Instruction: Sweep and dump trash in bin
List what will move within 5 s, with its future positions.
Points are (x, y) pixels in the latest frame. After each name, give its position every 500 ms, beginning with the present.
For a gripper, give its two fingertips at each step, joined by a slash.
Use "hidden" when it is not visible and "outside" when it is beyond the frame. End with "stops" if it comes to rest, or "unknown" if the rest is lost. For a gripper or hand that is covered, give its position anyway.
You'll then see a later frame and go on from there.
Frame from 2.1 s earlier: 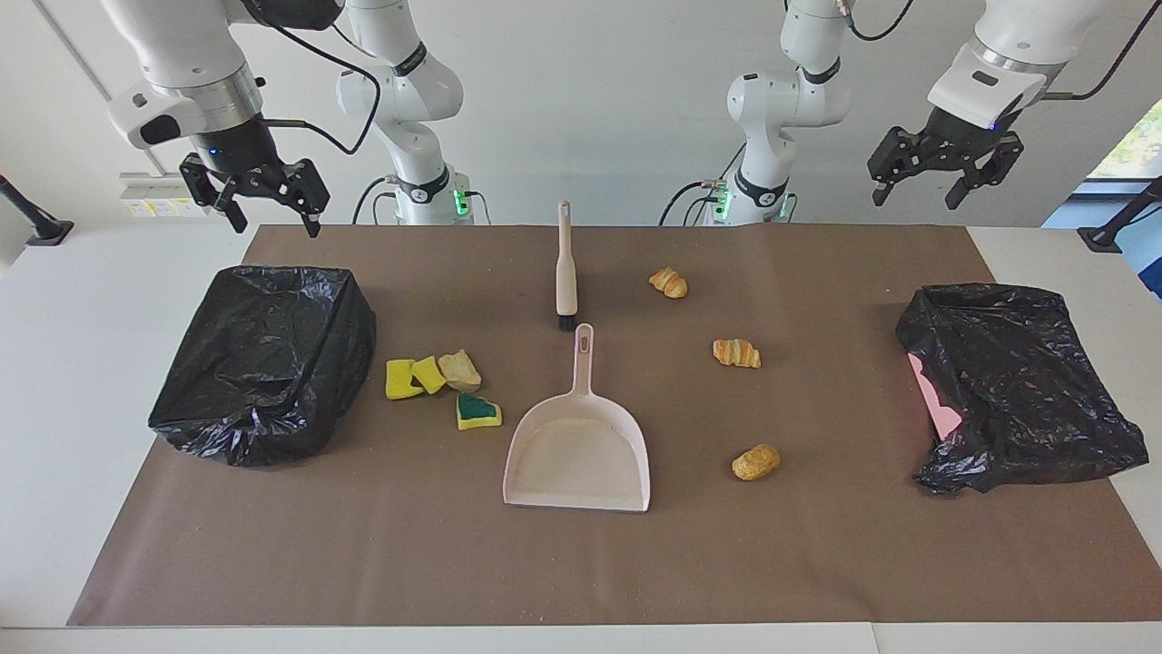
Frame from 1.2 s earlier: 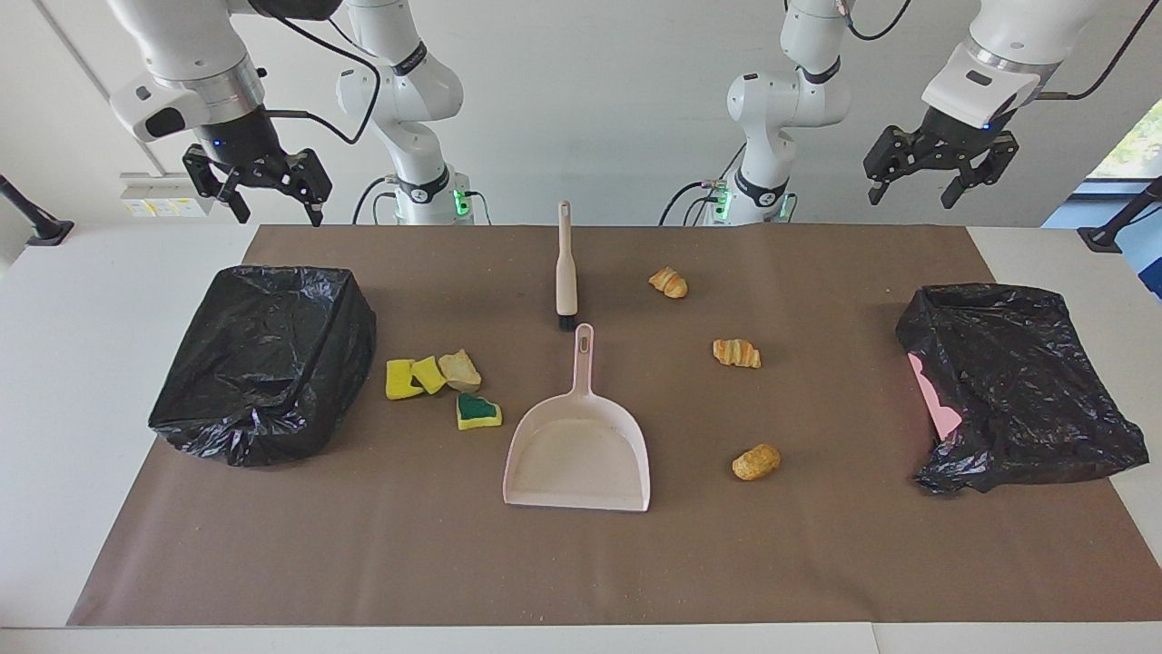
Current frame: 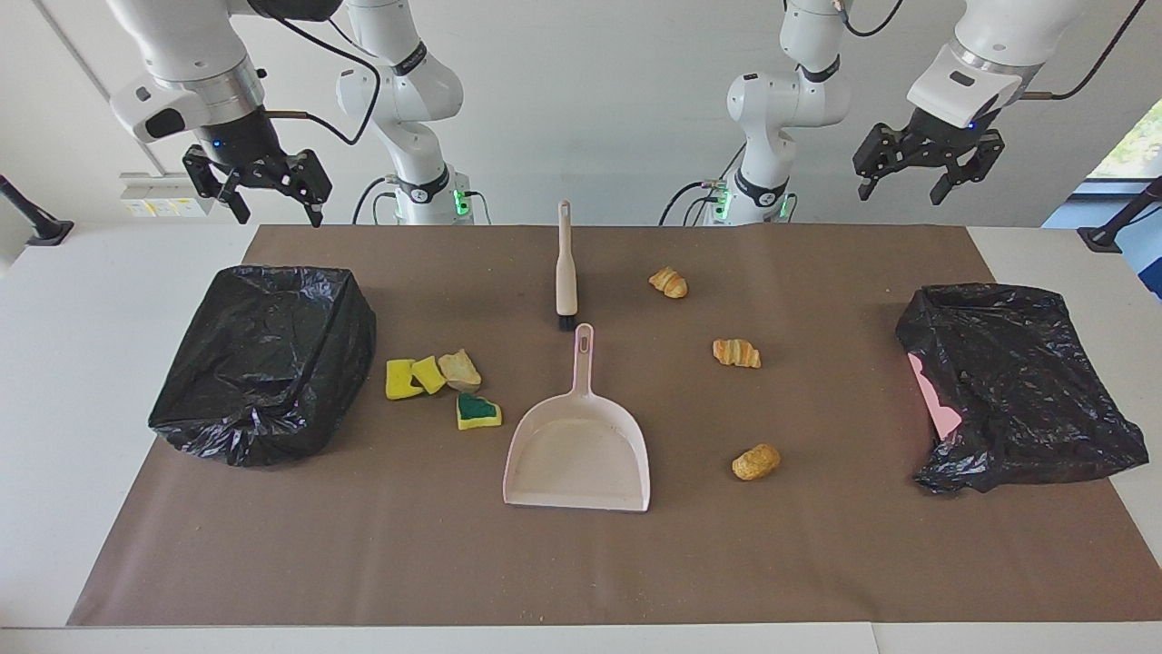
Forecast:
robot's left gripper: (867, 195)/(934, 198) (867, 195)/(934, 198) (850, 194)/(917, 199) (747, 194)/(808, 203) (620, 207)/(671, 215) (556, 216)/(600, 222) (543, 226)/(584, 231) (551, 229)/(572, 230) (557, 229)/(570, 230) stops
robot's right gripper: (248, 219)/(315, 223) (248, 220)/(315, 223) (247, 220)/(315, 223) (247, 220)/(315, 223) (248, 220)/(315, 223) (249, 220)/(316, 223) (249, 220)/(316, 223) (249, 220)/(316, 224) (252, 218)/(320, 221) (295, 242)/(361, 240) (376, 285)/(439, 283)

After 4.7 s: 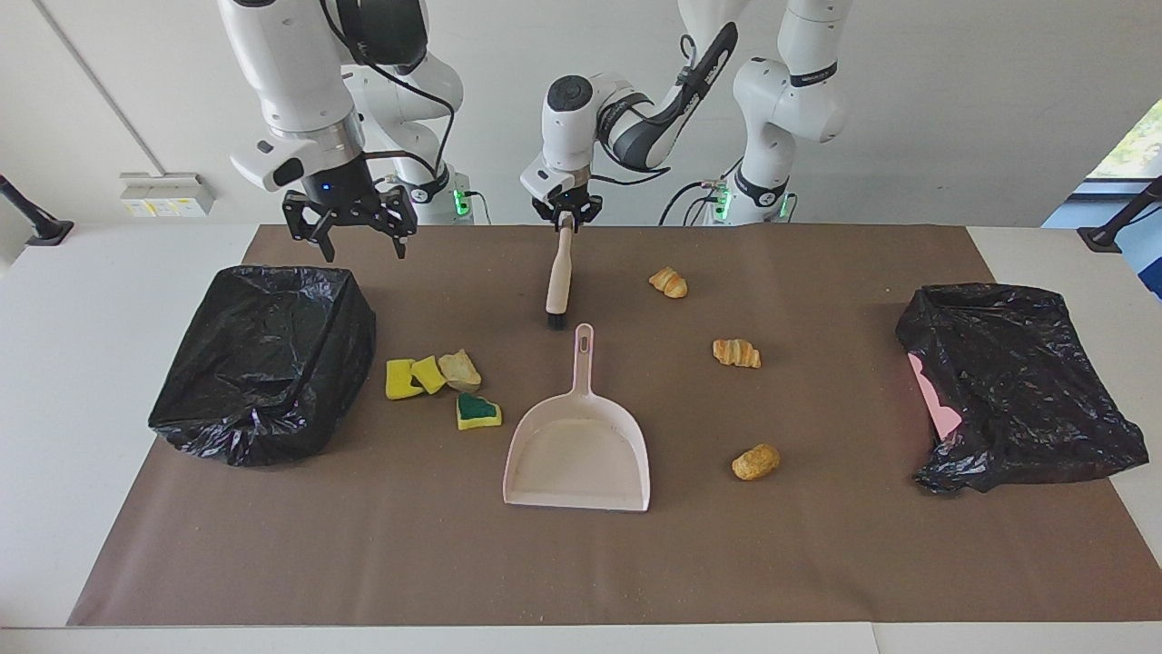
beige hand brush: (561, 271) (566, 269) (630, 283) (690, 305) (763, 362) (815, 418) (819, 460) (795, 459) (772, 429) (750, 395) (752, 366)
pink dustpan: (577, 438) (577, 438) (577, 438) (577, 438) (577, 438) (577, 438) (577, 438) (568, 435) (563, 411) (560, 384) (558, 369)
oval brown bread roll: (755, 461) (755, 461) (755, 461) (755, 461) (755, 461) (755, 461) (755, 461) (754, 460) (736, 427) (715, 388) (704, 361)
robot's left gripper: (556, 229)/(574, 230) (569, 226)/(581, 227) (608, 220)/(620, 218) (701, 271)/(714, 269) (776, 316)/(791, 318) (828, 359)/(843, 364) (837, 408)/(852, 414) (834, 414)/(847, 423) (827, 399)/(836, 410) (799, 355)/(805, 367) (788, 307)/(795, 319)
robot's right gripper: (349, 263)/(413, 261) (383, 293)/(444, 290) (416, 298)/(474, 298) (510, 345)/(564, 352) (559, 366)/(610, 370) (551, 365)/(601, 369) (557, 362)/(591, 365) (566, 362)/(583, 363) (547, 359)/(564, 353) (477, 329)/(488, 315) (481, 328)/(485, 313)

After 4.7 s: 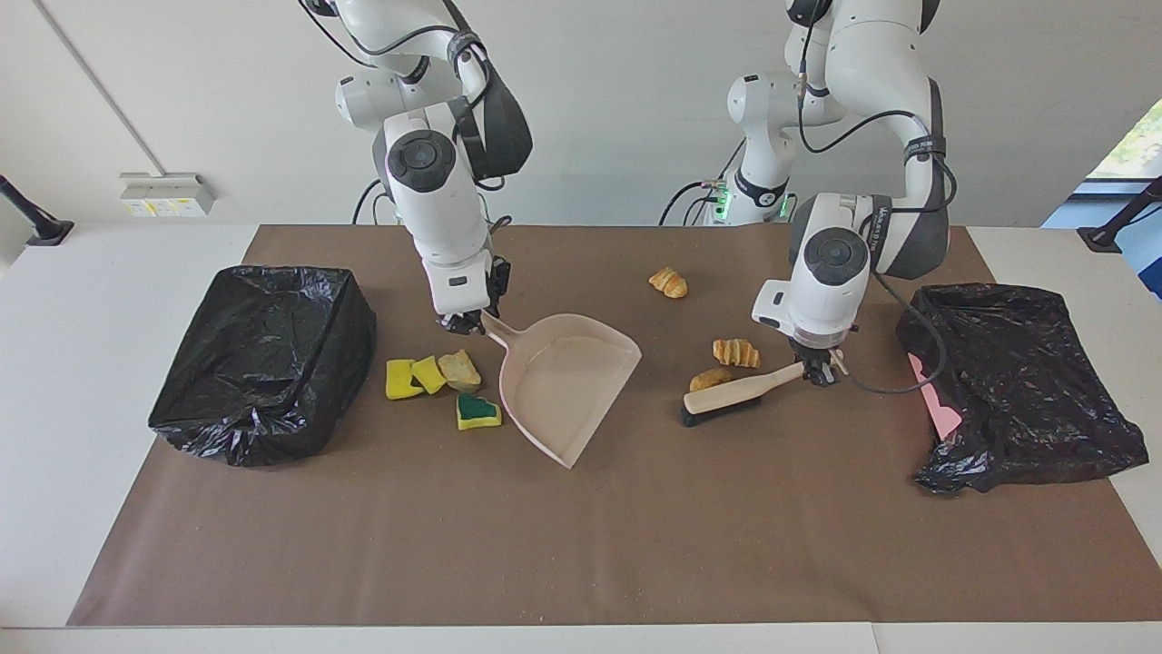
beige hand brush: (746, 389) (754, 355) (762, 322) (784, 303) (727, 291) (693, 293) (647, 310) (625, 300) (656, 258) (661, 242) (652, 241)
pink dustpan: (559, 380) (557, 364) (556, 349) (569, 347) stops
striped croissant: (735, 352) (735, 352) (735, 351) (733, 349) (733, 349) (723, 357) (701, 378) stops
oval brown bread roll: (712, 381) (700, 352) (688, 322) (688, 320) (687, 320) (677, 324) (633, 339) (607, 347) stops
robot's left gripper: (791, 337)/(797, 349) (796, 291)/(806, 301) (797, 262)/(811, 266) (758, 251)/(771, 248) (694, 249)/(704, 244) (656, 261)/(665, 255) (614, 273)/(624, 269) (597, 255)/(609, 253) (616, 221)/(625, 215) (617, 220)/(622, 211) (603, 240)/(607, 230)
robot's right gripper: (470, 327)/(478, 312) (485, 329)/(489, 315) (499, 331)/(501, 317) (507, 334)/(510, 320) stops

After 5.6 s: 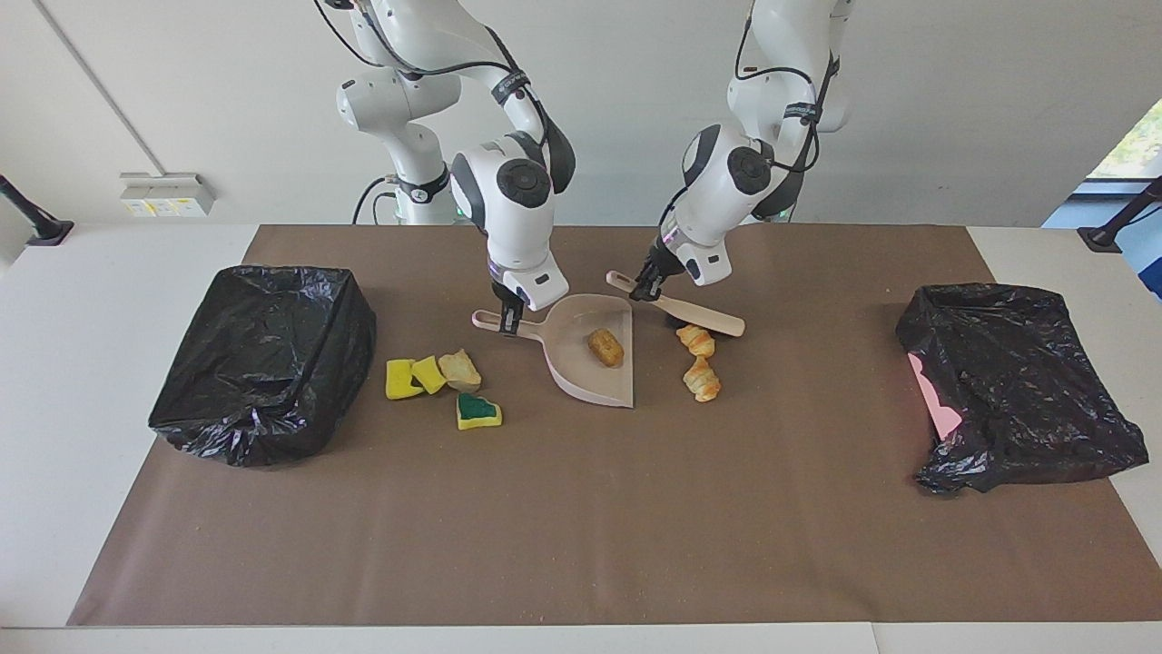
beige hand brush: (681, 307) (671, 319) (633, 313) (638, 320) (683, 342) (718, 360) (727, 359) (671, 319) (662, 297) (663, 289) (637, 274)
pink dustpan: (576, 347) (576, 347) (578, 348) (579, 349) (579, 349) (579, 349) (579, 349) (579, 349) (579, 349) (566, 348) (537, 344)
small croissant: (695, 340) (669, 361) (618, 366) (589, 366) (588, 367) (588, 367) (588, 367) (585, 368) (577, 369) (562, 367) (527, 363)
striped croissant: (701, 378) (702, 395) (698, 397) (695, 398) (695, 398) (695, 398) (675, 387) (615, 356) (594, 351) (581, 349) (551, 345)
oval brown bread roll: (606, 347) (606, 347) (584, 341) (566, 336) (566, 336) (566, 336) (566, 336) (566, 336) (566, 334) (554, 332) (523, 326)
robot's left gripper: (634, 299)/(636, 289) (632, 288)/(641, 282) (615, 271)/(626, 271) (605, 262)/(617, 264) (699, 302)/(712, 305) (780, 333)/(793, 338) (746, 315)/(757, 322) (680, 271)/(690, 278) (688, 249)/(699, 254) (674, 245)/(686, 246) (615, 220)/(627, 220)
robot's right gripper: (511, 335)/(513, 321) (511, 335)/(514, 321) (512, 334)/(516, 320) (513, 334)/(517, 320) (513, 334)/(517, 320) (513, 334)/(517, 320) (513, 334)/(517, 320) (513, 334)/(517, 320) (513, 334)/(517, 320) (507, 330)/(511, 316) (444, 312)/(451, 298)

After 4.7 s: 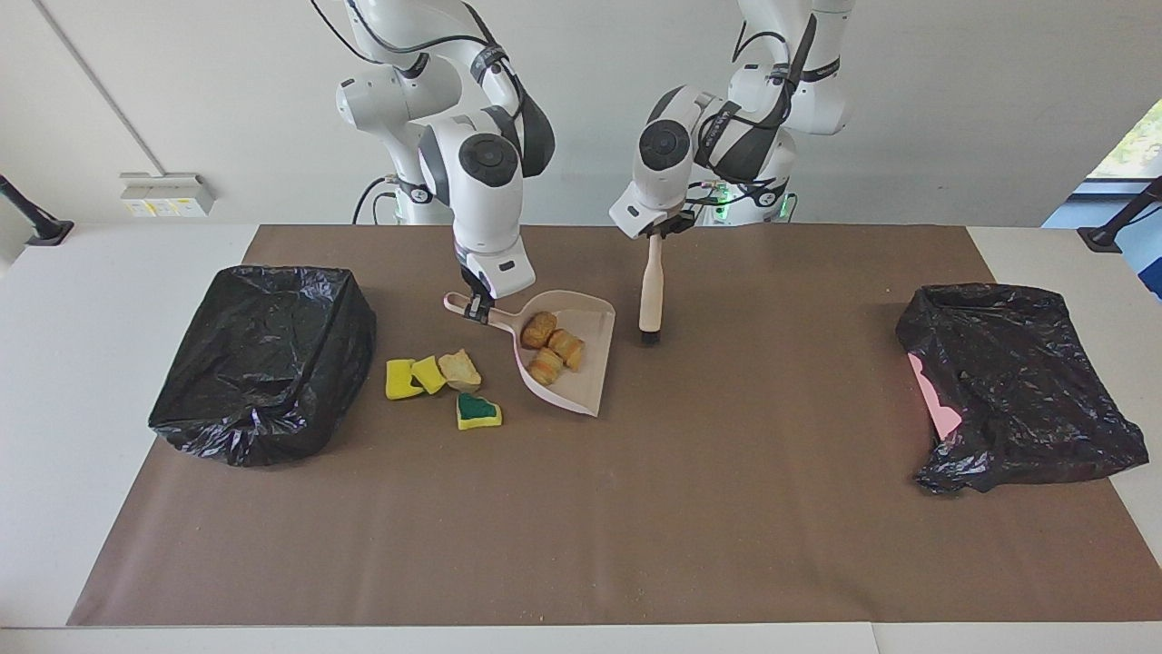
beige hand brush: (652, 282) (625, 267) (613, 256) stops
pink dustpan: (552, 347) (525, 342) (343, 348) (229, 353) (221, 347) (214, 332) (203, 316) (216, 312) (296, 323) (429, 350) (491, 370)
small croissant: (545, 365) (512, 362) (326, 368) (214, 372) (231, 366) (255, 372) (258, 394) stops
striped croissant: (566, 347) (538, 343) (363, 350) (259, 355) (271, 349) (288, 342) (289, 343) (289, 343) hidden (289, 343) (289, 343)
oval brown bread roll: (539, 329) (509, 323) (333, 326) (231, 328) (247, 323) (275, 314) (298, 310) (314, 309) hidden (316, 312) (316, 312)
robot's left gripper: (645, 235)/(657, 235) (602, 208)/(614, 208) (594, 205)/(605, 204) (592, 206)/(604, 206) (592, 225)/(626, 225) (638, 235)/(687, 239) (728, 239)/(786, 245) (771, 227)/(834, 233) (823, 216)/(889, 223) (866, 206)/(934, 214) (877, 206)/(945, 213)
robot's right gripper: (480, 321)/(485, 307) (392, 307)/(401, 293) (232, 303)/(247, 289) (124, 297)/(140, 284) (125, 300)/(137, 286) (117, 286)/(126, 271) (115, 263)/(123, 247) (123, 254)/(131, 239) (218, 263)/(227, 248) (365, 276)/(379, 264) (536, 321)/(550, 311)

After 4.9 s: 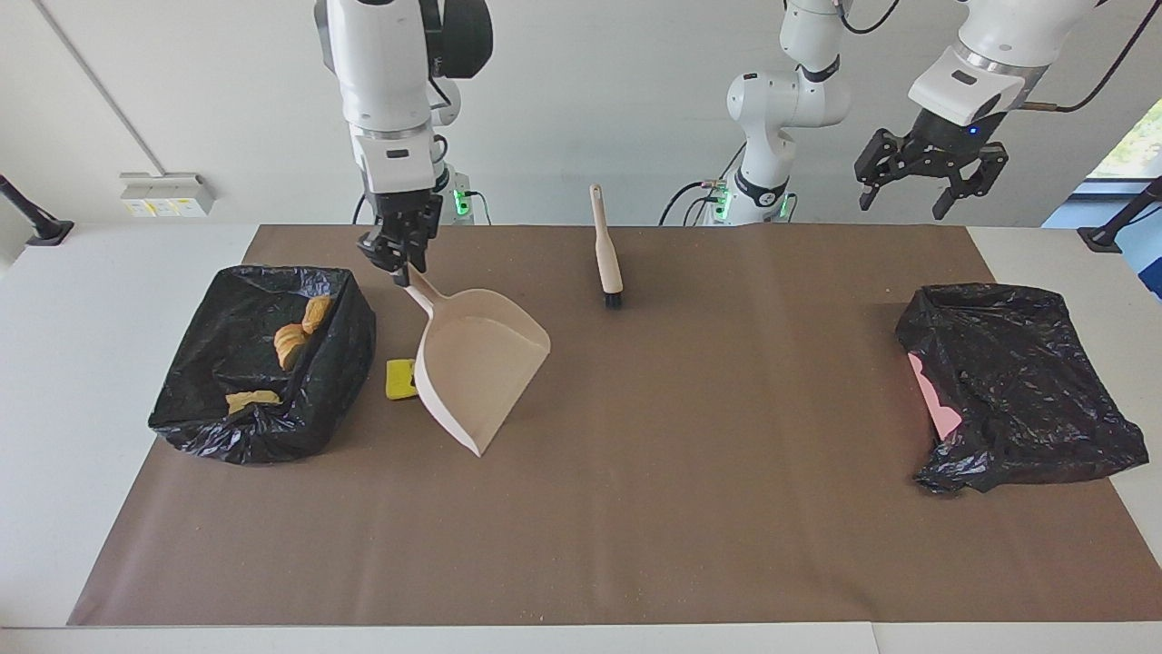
beige hand brush: (606, 251) (606, 251) (606, 251) hidden (606, 251) (606, 251) (606, 251) (606, 251) (606, 251) (594, 255) (560, 267)
pink dustpan: (474, 360) (628, 449) (641, 463) stops
robot's left gripper: (875, 207)/(943, 214) (881, 203)/(949, 210) (883, 202)/(949, 206) (881, 201)/(947, 206) (878, 201)/(945, 206) (867, 216)/(935, 222) (761, 275)/(824, 284) (681, 324)/(739, 329) (624, 371)/(677, 374) (603, 390)/(654, 388) (610, 399)/(644, 397)
robot's right gripper: (522, 317)/(536, 306) (588, 367)/(606, 361) (613, 385)/(631, 382) (601, 388)/(640, 381) (582, 299)/(636, 292) (595, 226)/(643, 219) (585, 207)/(627, 201) (576, 219)/(616, 212) (583, 220)/(610, 215) (597, 220)/(609, 218) (548, 222)/(560, 220)

